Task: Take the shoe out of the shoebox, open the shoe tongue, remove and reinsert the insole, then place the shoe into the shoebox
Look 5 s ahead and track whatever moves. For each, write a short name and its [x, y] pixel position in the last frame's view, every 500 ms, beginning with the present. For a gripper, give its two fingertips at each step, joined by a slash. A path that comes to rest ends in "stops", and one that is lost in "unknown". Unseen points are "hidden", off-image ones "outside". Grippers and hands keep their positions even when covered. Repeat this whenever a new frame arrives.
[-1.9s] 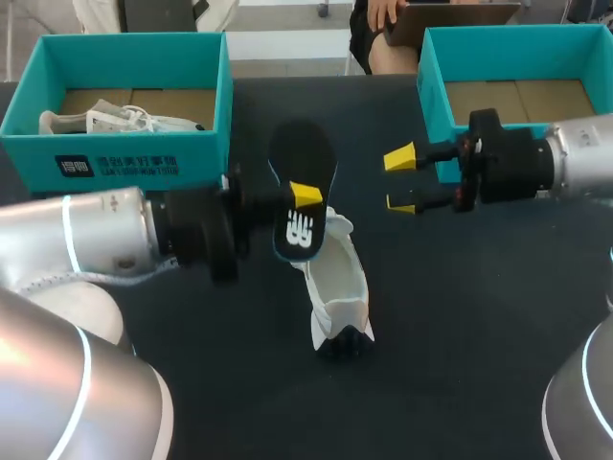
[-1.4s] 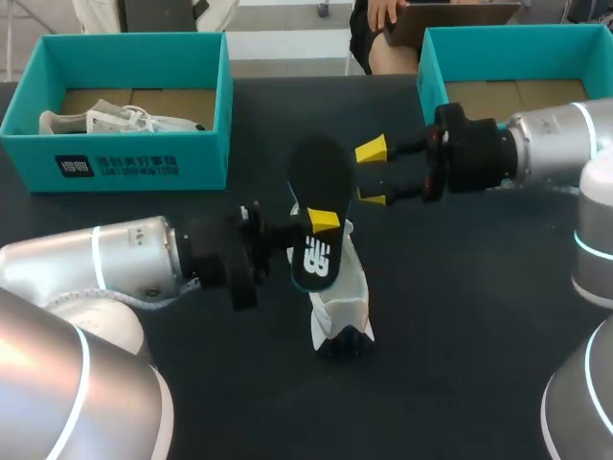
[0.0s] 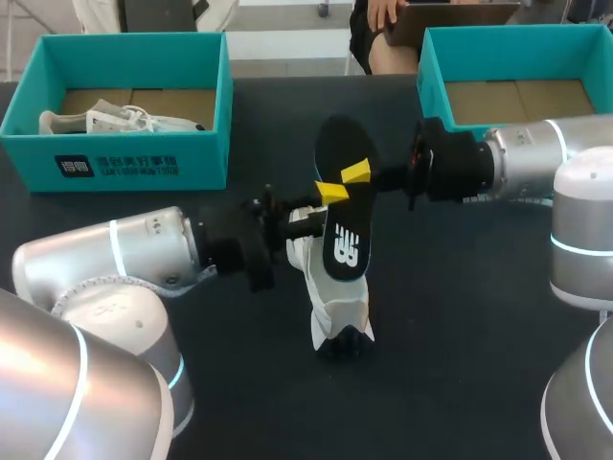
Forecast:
black insole: [346, 196] [355, 210] [348, 214] [344, 214] [342, 214] [341, 213] [339, 212] [339, 212] [342, 214] [345, 215] [335, 215]
robot's left gripper: [343, 198]/[343, 215] [300, 173]/[293, 217] [310, 155]/[283, 197] [316, 157]/[272, 189] [336, 144]/[284, 178] [351, 157]/[291, 179] [359, 155]/[298, 172] [341, 153]/[282, 173] [299, 148]/[252, 178] [282, 148]/[254, 188] [283, 163]/[265, 205]
robot's right gripper: [342, 185]/[342, 187] [350, 196]/[350, 198] [341, 202]/[341, 204] [339, 200]/[339, 201] [336, 201]/[336, 202] [335, 201]/[335, 203] [334, 199]/[334, 201] [333, 199]/[333, 201] [336, 200]/[336, 201] [339, 202]/[339, 203] [332, 198]/[332, 200]

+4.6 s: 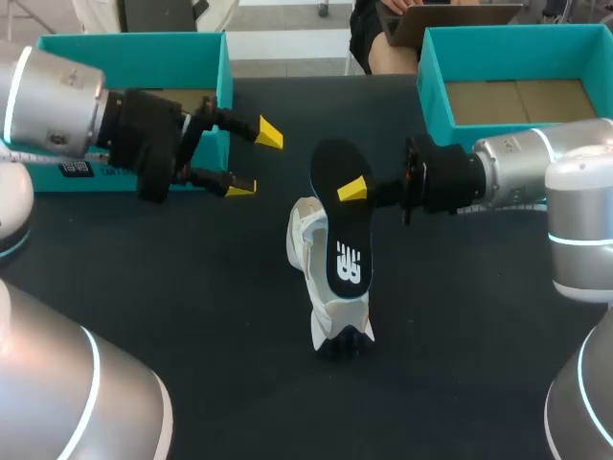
black insole: [345, 216] [333, 215] [322, 214] [320, 216] [317, 218] [294, 203] [271, 187] [265, 183] [264, 197] [271, 229] [288, 269]
robot's left gripper: [280, 149]/[256, 189] [289, 162]/[272, 205] [314, 172]/[306, 201] [329, 179]/[326, 194] [335, 185]/[334, 188] [316, 179]/[316, 183] [292, 170]/[292, 175] [292, 170]/[292, 174] [296, 185]/[296, 189] [301, 229]/[301, 234] [318, 263]/[318, 268]
robot's right gripper: [339, 202]/[339, 204] [329, 197]/[329, 199] [317, 199]/[317, 201] [314, 199]/[314, 200] [315, 201]/[315, 204] [333, 197]/[342, 216] [341, 206]/[357, 203] [354, 232]/[372, 211] [355, 244]/[372, 203] [365, 267]/[360, 215] [378, 291]/[369, 240]

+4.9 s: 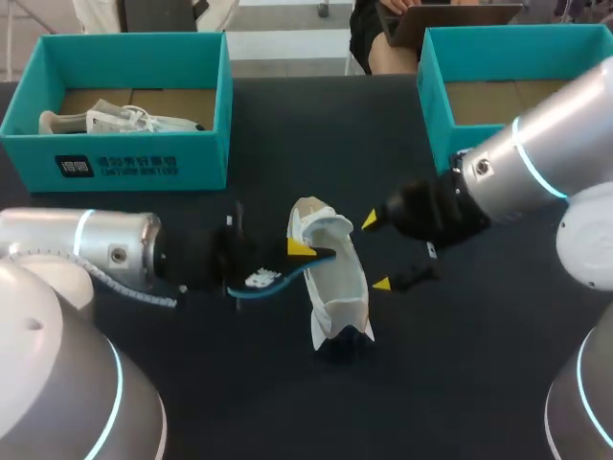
black insole: [285, 265] [299, 281] [310, 293] [315, 293] [321, 289] [326, 284] [331, 280] [334, 279] [334, 277] [335, 273] [334, 264]
robot's left gripper: [315, 259]/[314, 263] [327, 275]/[327, 279] [337, 284]/[337, 288] [341, 284]/[341, 288] [344, 280]/[344, 284] [342, 277]/[342, 280] [345, 265]/[345, 274] [343, 252]/[344, 278] [338, 263]/[339, 286] [338, 288]/[338, 292] [336, 276]/[336, 279]
robot's right gripper: [377, 288]/[367, 237] [378, 296]/[370, 245] [380, 293]/[373, 242] [386, 297]/[376, 248] [382, 293]/[371, 244] stops

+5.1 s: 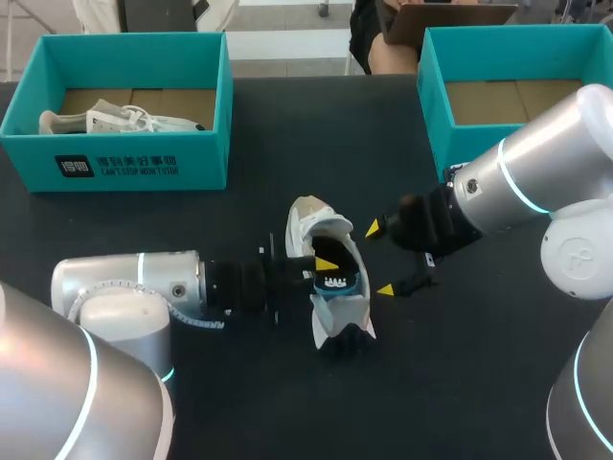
robot's left gripper: [337, 273]/[337, 280] [336, 259]/[338, 282] [337, 284]/[338, 288] [337, 276]/[337, 280] [337, 260]/[338, 280] [335, 274]/[336, 284] [338, 276]/[338, 280] [336, 269]/[337, 278] [337, 243]/[342, 286] [335, 230]/[343, 275] [325, 213]/[332, 263]

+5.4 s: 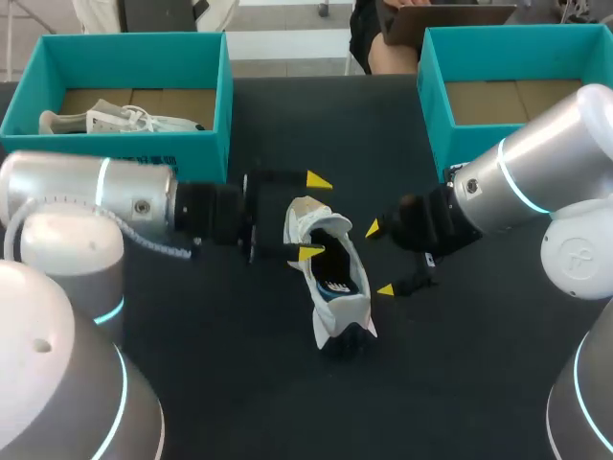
robot's left gripper: [329, 197]/[324, 249] [339, 178]/[314, 233] [346, 181]/[307, 227] [337, 198]/[290, 231] [319, 221]/[306, 226] [315, 250]/[314, 250] [328, 280]/[327, 280] [346, 299]/[345, 299] [327, 287]/[327, 287] [322, 289]/[321, 290] [330, 301]/[329, 301]
robot's right gripper: [382, 293]/[371, 244] [398, 281]/[387, 232] [446, 238]/[434, 188] [473, 219]/[458, 168] stops

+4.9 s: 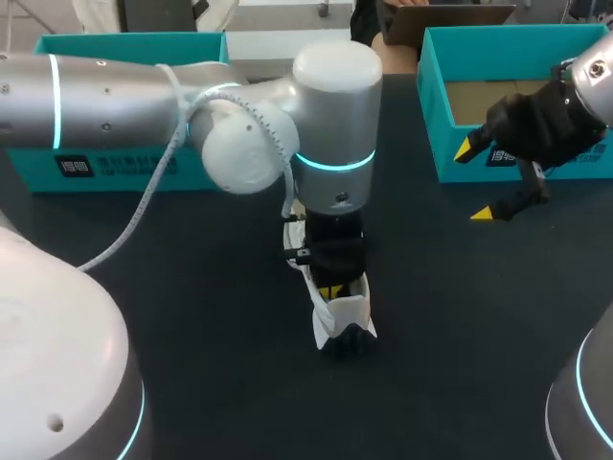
robot's left gripper: [327, 298]/[326, 298] [333, 308]/[332, 308] [322, 304]/[321, 304] [330, 313]/[329, 313] [334, 313]/[333, 313] [345, 312]/[344, 312] [348, 301]/[348, 301] [330, 286]/[329, 287] [322, 287]/[321, 287] [323, 295]/[322, 295] [320, 300]/[319, 300]

